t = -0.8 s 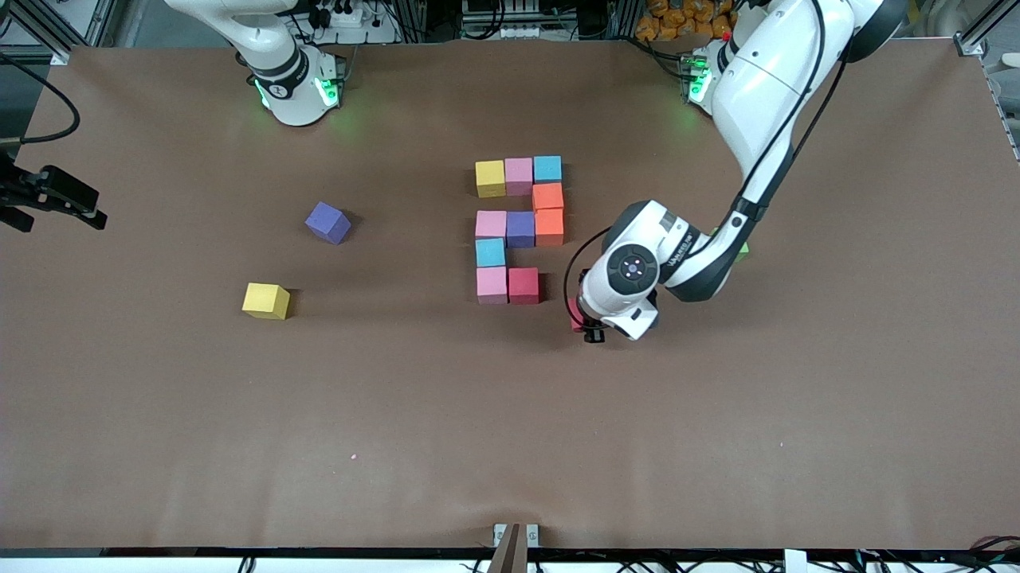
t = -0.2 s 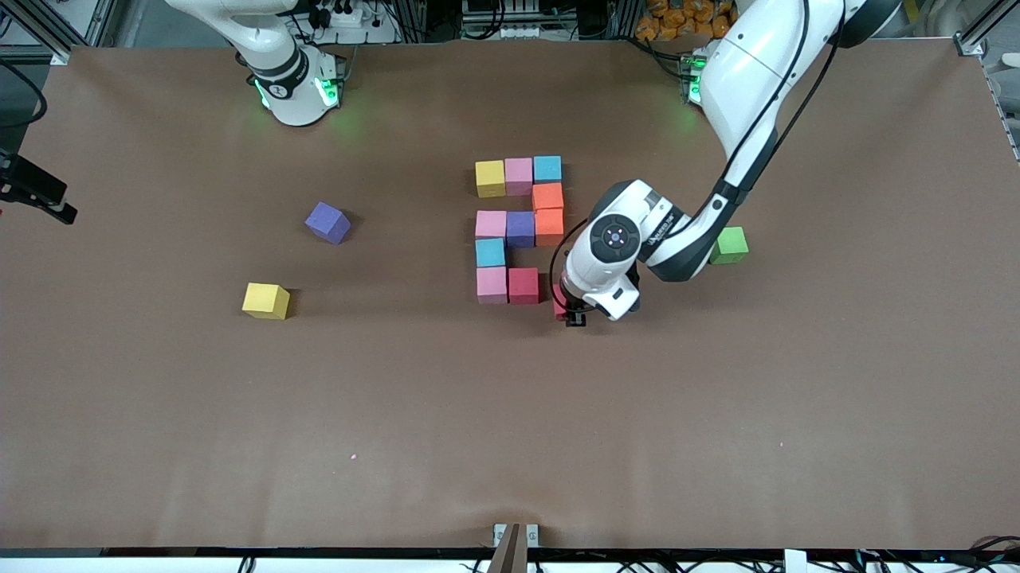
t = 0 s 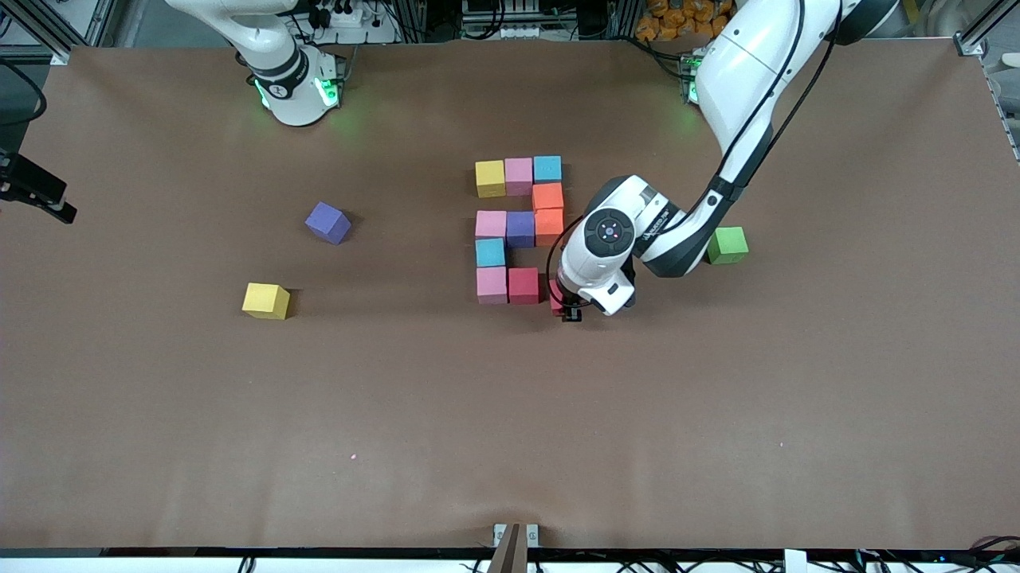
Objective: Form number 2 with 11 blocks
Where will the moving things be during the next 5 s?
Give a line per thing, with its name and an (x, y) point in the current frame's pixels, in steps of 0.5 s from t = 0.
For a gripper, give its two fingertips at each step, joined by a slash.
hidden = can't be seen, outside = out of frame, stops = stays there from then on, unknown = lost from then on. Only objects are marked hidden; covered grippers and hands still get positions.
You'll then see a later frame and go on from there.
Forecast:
robot's left gripper: (564, 312)/(562, 286) (559, 306)/(558, 281) (559, 304)/(559, 279) (559, 302)/(558, 277) (559, 302)/(558, 276) (558, 309)/(558, 269) (555, 312)/(555, 272) (555, 314)/(554, 274) (573, 320)/(569, 279) (609, 340)/(604, 297) (668, 363)/(673, 318)

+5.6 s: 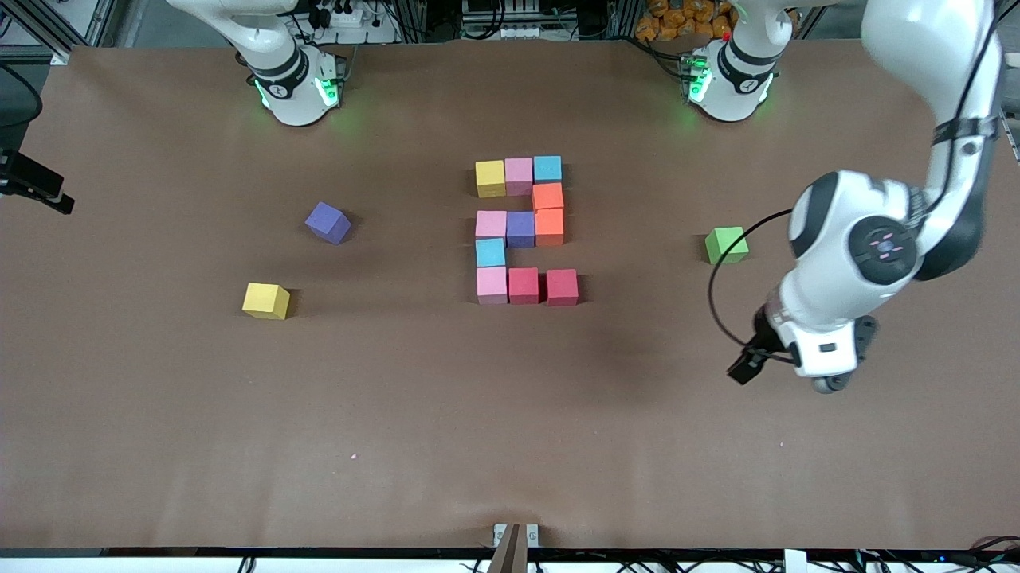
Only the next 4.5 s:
robot's left gripper: (735, 373)/(761, 333) (777, 345)/(820, 315) (804, 311)/(864, 295) (812, 261)/(876, 250) (823, 231)/(890, 220) (843, 225)/(908, 217) (837, 223)/(902, 216) (835, 221)/(900, 214) (835, 220)/(900, 213) (841, 216)/(906, 209)
robot's right gripper: (1, 207)/(71, 208) (31, 215)/(103, 213) (17, 222)/(90, 221) (12, 223)/(81, 232) (32, 213)/(99, 220) stops

